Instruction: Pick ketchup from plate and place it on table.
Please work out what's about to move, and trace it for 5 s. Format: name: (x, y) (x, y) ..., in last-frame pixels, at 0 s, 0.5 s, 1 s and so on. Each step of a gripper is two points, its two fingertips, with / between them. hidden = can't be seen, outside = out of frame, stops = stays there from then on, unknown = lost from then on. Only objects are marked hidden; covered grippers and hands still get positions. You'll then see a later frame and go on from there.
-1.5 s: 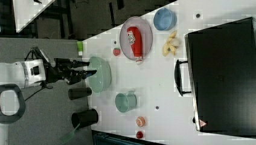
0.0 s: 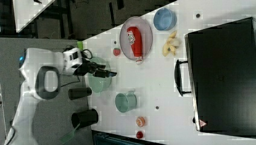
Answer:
red ketchup bottle: (135, 43) (135, 43) (135, 43) (135, 43) (135, 43) (135, 43) (132, 44) (113, 42) (114, 51) (122, 64) (136, 79)
black two-finger gripper: (116, 74)/(106, 67) (129, 63)/(123, 60) (136, 56)/(131, 54) (140, 50)/(135, 48) (140, 46)/(135, 44) (140, 45)/(136, 44) (137, 46)/(133, 45) (117, 46)/(113, 45) (119, 57)/(114, 55) (126, 71)/(120, 69) (139, 86)/(134, 83)

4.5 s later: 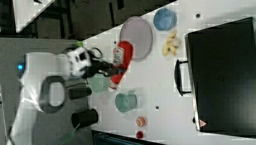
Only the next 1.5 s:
red ketchup bottle: (121, 63) (136, 78) (145, 85) (153, 86)
black two-finger gripper: (125, 70)/(119, 68) (139, 86)/(133, 83) (147, 92)/(142, 89) (152, 90)/(141, 84)

